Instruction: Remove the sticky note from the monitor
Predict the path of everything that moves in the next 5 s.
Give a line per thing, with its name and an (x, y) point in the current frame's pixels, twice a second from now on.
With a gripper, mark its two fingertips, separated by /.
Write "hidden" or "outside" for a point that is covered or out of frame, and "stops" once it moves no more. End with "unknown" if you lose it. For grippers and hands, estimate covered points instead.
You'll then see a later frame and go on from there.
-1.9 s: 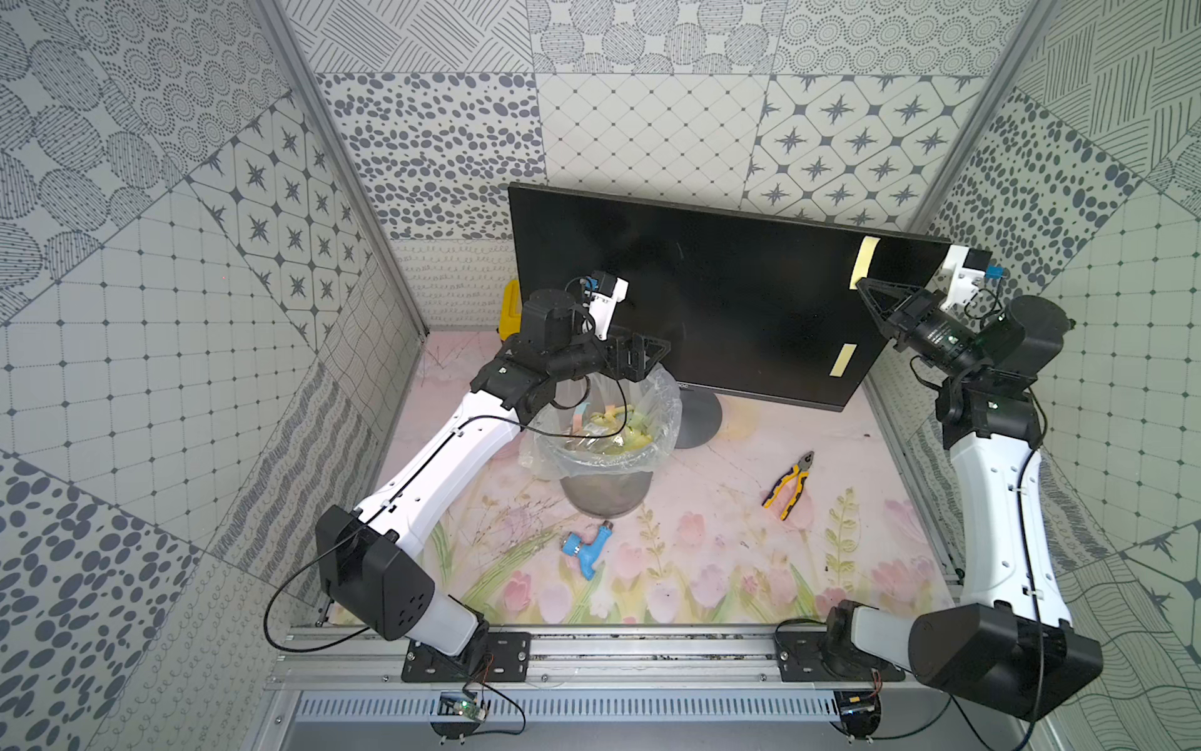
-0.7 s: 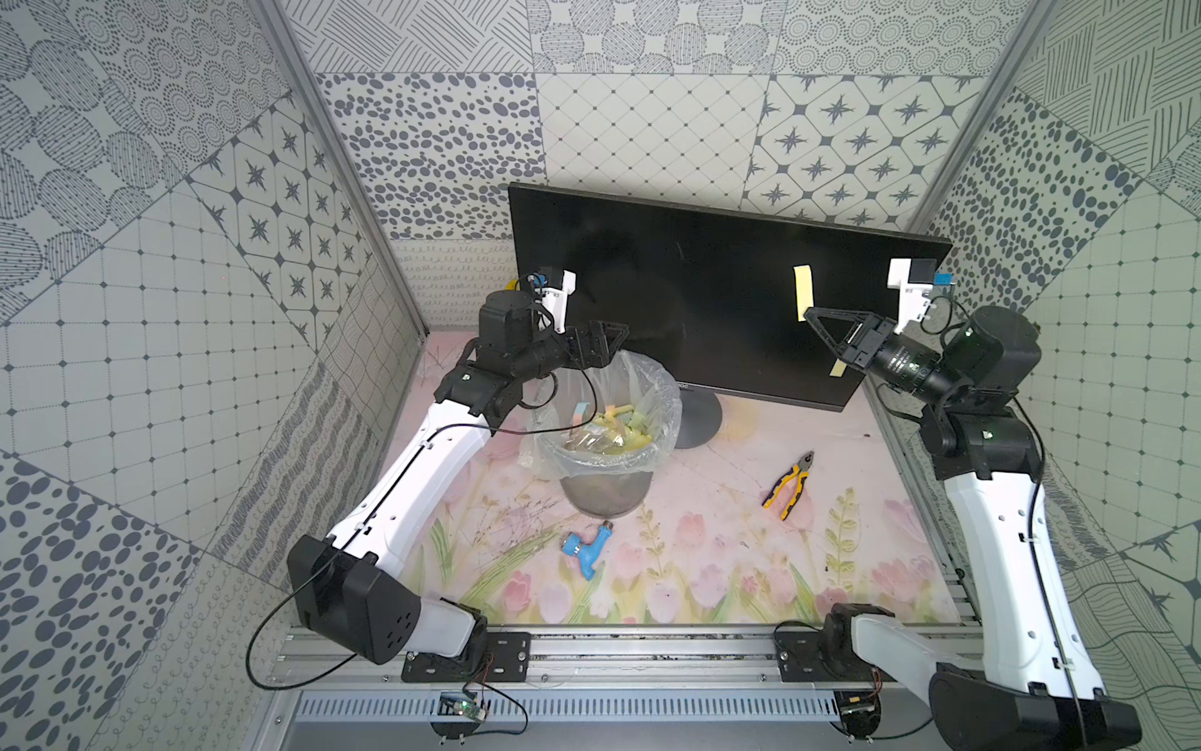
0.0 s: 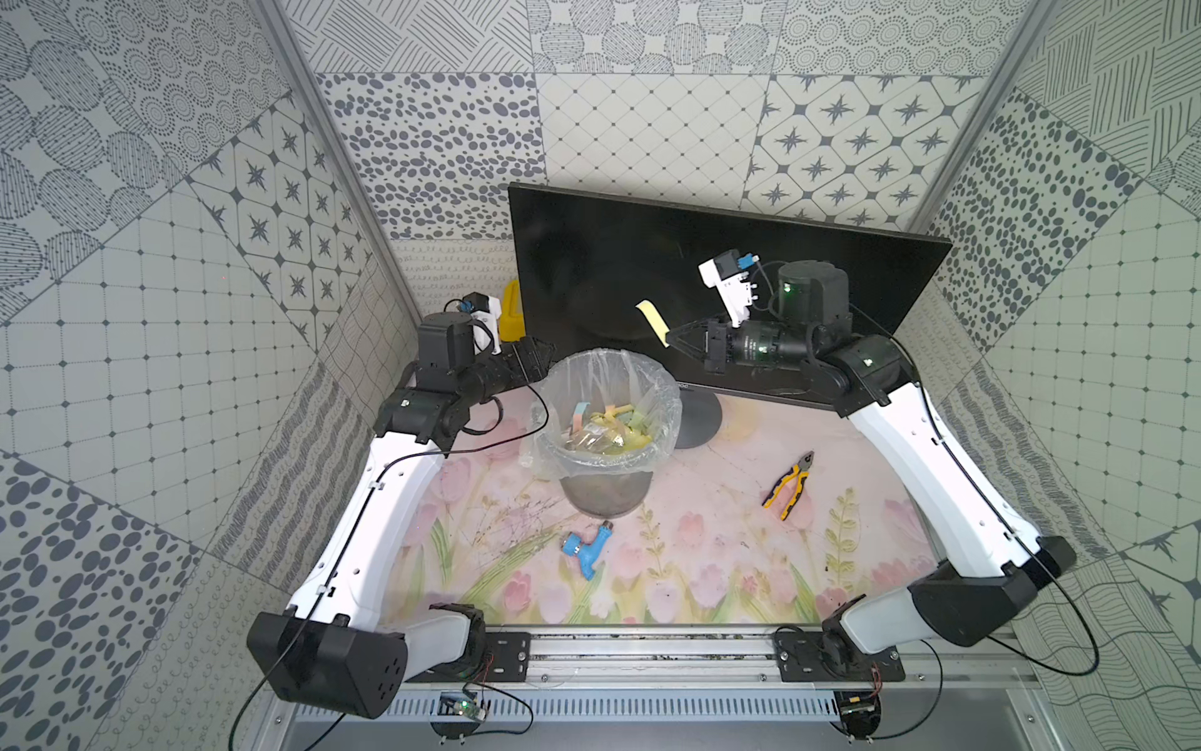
yellow sticky note: (655, 321) (605, 382) (599, 416) (605, 428) hidden (608, 424) stops
robot's left gripper: (521, 358)/(554, 348) (527, 396)/(548, 387) (534, 405)/(551, 398) (534, 405)/(551, 397) (534, 405)/(552, 396) (524, 385)/(560, 372) (559, 352)/(596, 349) (594, 347)/(630, 348) (604, 349)/(640, 351) stops
robot's right gripper: (666, 338)/(667, 338) (610, 394)/(611, 393) (609, 426)/(615, 419) (601, 430)/(623, 406) (580, 449)/(604, 414) (610, 409)/(642, 372) (728, 372)/(777, 359) (832, 365)/(866, 384) (856, 362)/(862, 391) (852, 358)/(853, 387) (836, 359)/(834, 385)

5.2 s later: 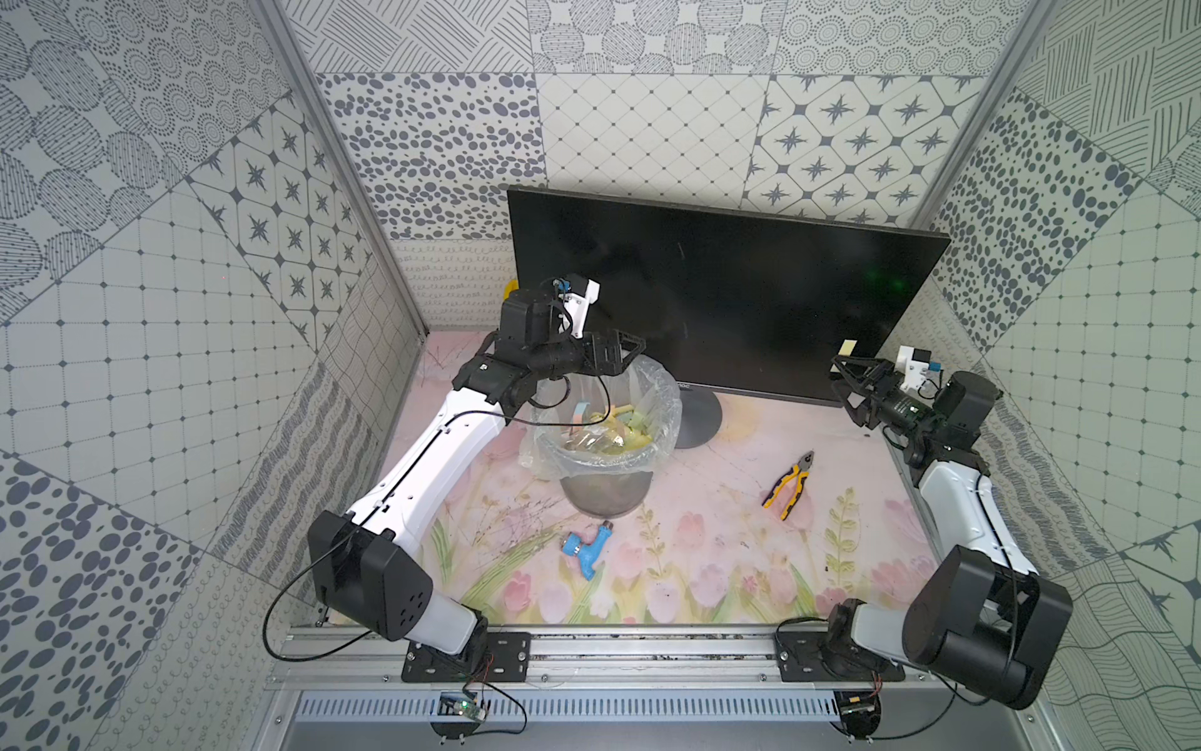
yellow sticky note: (843, 355) (844, 352) (846, 351) (846, 354) (845, 361) (836, 362) (771, 365) (667, 361) (609, 391) (604, 417) (606, 429)
robot's left gripper: (608, 341)/(644, 344) (608, 341)/(644, 344) (608, 340)/(644, 343) (608, 340)/(644, 343) (607, 340)/(644, 343) (606, 338)/(643, 342) (588, 337)/(626, 339) (542, 341)/(582, 336) (516, 351)/(559, 342) (514, 352)/(557, 343) (506, 360)/(550, 350)
robot's right gripper: (836, 358)/(834, 383) (841, 349)/(840, 370) (843, 347)/(842, 367) (847, 341)/(848, 357) (848, 347)/(849, 357) (841, 350)/(842, 357) (771, 351)/(773, 358) (663, 344)/(666, 349) (592, 390)/(607, 388) (588, 425)/(617, 404) (607, 412)/(641, 383)

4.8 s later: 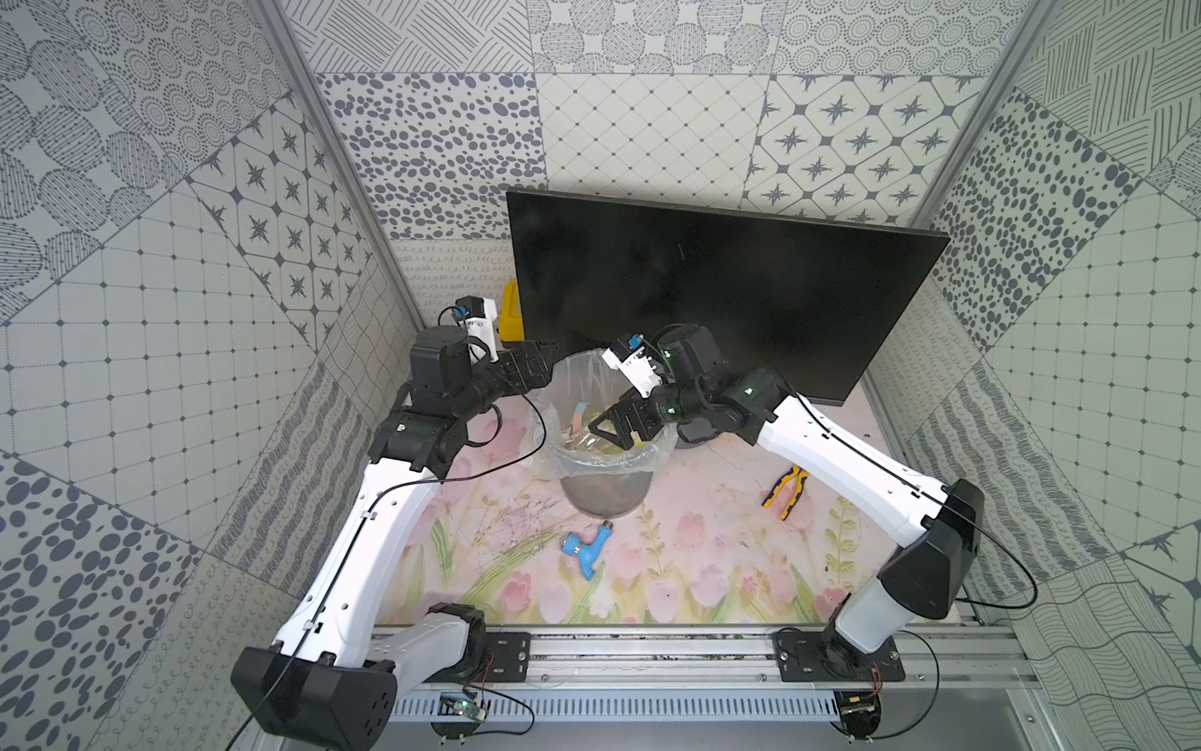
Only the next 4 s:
robot's left gripper: (512, 354)/(555, 345) (480, 378)/(525, 361) (441, 425)/(484, 396) (440, 447)/(483, 419) (442, 454)/(485, 428) (444, 450)/(487, 427) (452, 449)/(496, 430) (477, 454)/(521, 446) (486, 446)/(530, 441)
robot's right gripper: (591, 428)/(621, 402) (677, 379)/(723, 355) (791, 405)/(847, 412) (798, 446)/(852, 460) (797, 439)/(845, 454) (784, 428)/(830, 437) (777, 423)/(821, 429) stops

